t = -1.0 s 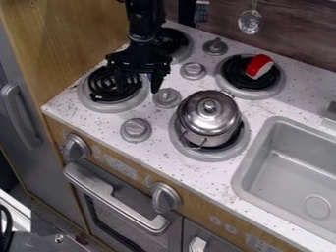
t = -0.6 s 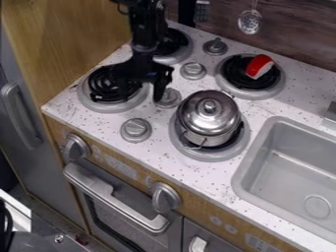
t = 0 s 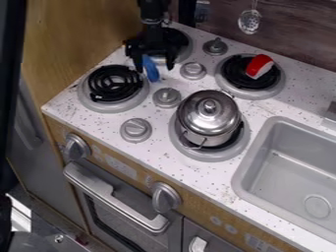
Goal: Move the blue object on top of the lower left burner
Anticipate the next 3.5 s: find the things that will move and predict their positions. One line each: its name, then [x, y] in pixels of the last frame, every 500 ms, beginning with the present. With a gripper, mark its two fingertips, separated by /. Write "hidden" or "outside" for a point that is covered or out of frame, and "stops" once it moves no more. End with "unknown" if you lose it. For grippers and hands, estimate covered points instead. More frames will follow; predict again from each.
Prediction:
blue elongated toy: [151, 69] [151, 69] [151, 69] [152, 70] [153, 73] [134, 69] [109, 76] [108, 89]
black robot gripper: [140, 73]/[170, 69] [141, 70]/[170, 69] [139, 73]/[167, 73] [146, 74]/[160, 73] [148, 74]/[158, 73] [129, 67]/[138, 67] [103, 73]/[114, 73] [101, 87]/[113, 87]

